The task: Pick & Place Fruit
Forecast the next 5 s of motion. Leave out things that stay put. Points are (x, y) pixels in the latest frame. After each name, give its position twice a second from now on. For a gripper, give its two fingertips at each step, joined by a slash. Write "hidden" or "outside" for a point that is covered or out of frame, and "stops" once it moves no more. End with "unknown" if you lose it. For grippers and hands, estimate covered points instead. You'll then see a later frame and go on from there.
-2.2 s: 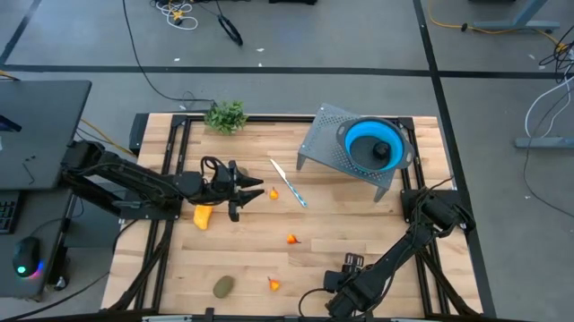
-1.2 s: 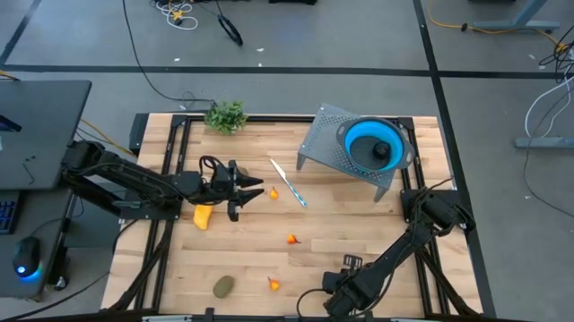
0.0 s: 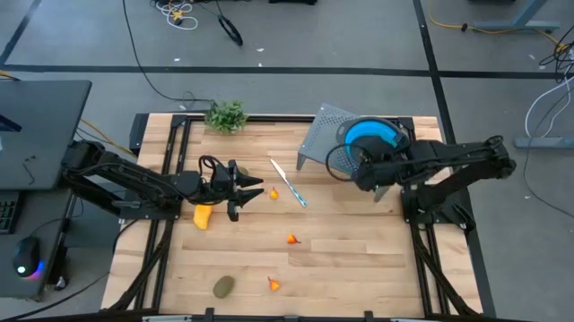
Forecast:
robot's left gripper: (264, 181)/(264, 190) (264, 181)/(264, 190) (264, 181)/(264, 190) (264, 186)/(264, 195) (265, 194)/(264, 204) (291, 215)/(290, 229) (295, 224)/(295, 242) (294, 227)/(293, 249) stops
robot's right gripper: (362, 158)/(370, 152) (363, 154)/(374, 145) (332, 181)/(340, 168) (325, 239)/(328, 223) (349, 262)/(354, 247) (359, 268)/(363, 253) (354, 261)/(359, 247) (347, 263)/(351, 248) (346, 265)/(349, 250) stops

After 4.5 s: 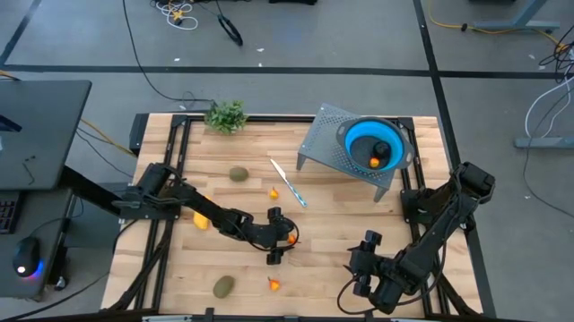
small orange pear: (291, 239) (292, 239) (292, 240) (294, 240) (303, 235) (307, 247) (306, 246) (307, 254) (310, 260) stops
robot's left gripper: (294, 229)/(294, 247) (295, 230)/(295, 247) (295, 233)/(295, 247) (295, 237)/(295, 245) (308, 231)/(307, 239) (312, 241)/(311, 247) (309, 240)/(308, 244) (313, 252)/(312, 256) (316, 257)/(315, 261) stops
robot's right gripper: (344, 265)/(348, 250) (344, 266)/(347, 251) (343, 267)/(347, 251) (341, 266)/(344, 251) (333, 265)/(337, 250) (321, 263)/(326, 247) (309, 259)/(314, 242) (305, 265)/(310, 242) (305, 268)/(309, 246) (305, 266)/(308, 251) (306, 264)/(307, 253)

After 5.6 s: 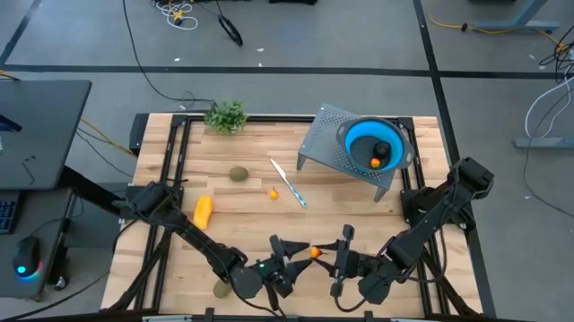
small orange pear: (315, 252) (338, 221) (361, 178) (369, 153) (360, 151) stops
robot's left gripper: (309, 245)/(312, 261) (303, 233)/(307, 253) (314, 234)/(315, 256) (313, 235)/(315, 256) (311, 234)/(313, 255) (311, 235)/(312, 256) (296, 255)/(290, 278) (283, 276)/(273, 296) (283, 279)/(273, 298) (283, 273)/(274, 291) (282, 274)/(275, 288)
robot's right gripper: (311, 256)/(313, 246) (332, 229)/(335, 219) (360, 172)/(365, 164) (371, 151)/(380, 142) (352, 163)/(361, 150) (343, 226)/(343, 209) (344, 256)/(341, 238) (346, 276)/(342, 257) (344, 279)/(340, 261) stops

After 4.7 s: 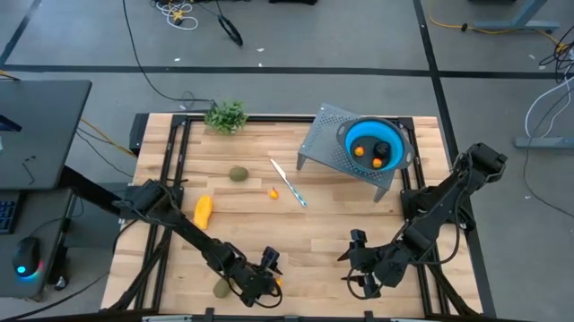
small orange pear: (275, 284) (276, 283) (278, 281) (287, 270) (302, 266) (309, 258) stops
robot's left gripper: (282, 274)/(274, 289) (282, 275)/(276, 288) (282, 277)/(279, 285) (293, 265)/(291, 273) (306, 266)/(304, 275) (312, 259)/(310, 267) (313, 260)/(311, 268) (314, 259)/(311, 267) (314, 259)/(312, 267) (314, 260)/(311, 267) (315, 253)/(312, 266)
robot's right gripper: (342, 279)/(338, 261) (342, 280)/(338, 261) (341, 280)/(338, 262) (335, 273)/(332, 254) (326, 274)/(322, 255) (318, 275)/(314, 257) (312, 269)/(308, 251) (308, 270)/(304, 252) stops

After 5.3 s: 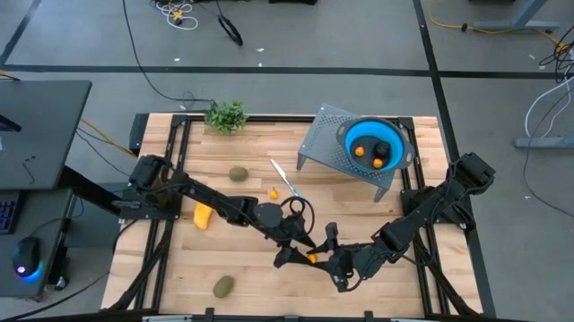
small orange pear: (311, 258) (315, 257) (329, 248) (351, 204) (370, 164) (370, 157) stops
robot's left gripper: (315, 249)/(311, 265) (310, 237)/(308, 256) (299, 240)/(297, 260) (294, 233)/(294, 253) (293, 236)/(291, 257) (292, 237)/(290, 258) (269, 238)/(271, 260) (240, 265)/(247, 285) (218, 283)/(230, 301) (219, 280)/(231, 297) (215, 282)/(228, 298)
robot's right gripper: (309, 264)/(307, 253) (312, 261)/(312, 250) (327, 253)/(326, 242) (346, 191)/(350, 181) (368, 159)/(374, 152) (368, 159)/(379, 146) (347, 208)/(346, 191) (335, 230)/(333, 212) (338, 238)/(334, 221) (336, 237)/(332, 220) (330, 226)/(327, 209)

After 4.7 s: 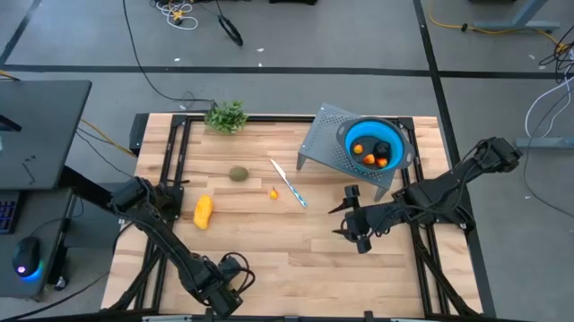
brown kiwi: hidden hidden hidden hidden hidden hidden hidden (295, 206) (302, 199) stops
robot's left gripper: (217, 280)/(229, 297) (215, 281)/(229, 296) (209, 277)/(222, 291) (212, 278)/(222, 288) (214, 275)/(224, 287) (224, 271)/(233, 282) (274, 224)/(280, 239) (293, 196)/(297, 209) (297, 192)/(300, 203) (304, 193)/(306, 204) (304, 192)/(307, 203)
robot's right gripper: (333, 231)/(329, 213) (331, 227)/(328, 209) (331, 227)/(328, 209) (331, 227)/(328, 209) (331, 227)/(328, 209) (331, 227)/(328, 209) (330, 235)/(325, 217) (316, 210)/(319, 192) (312, 210)/(314, 190) (304, 208)/(307, 187) (303, 206)/(307, 188)

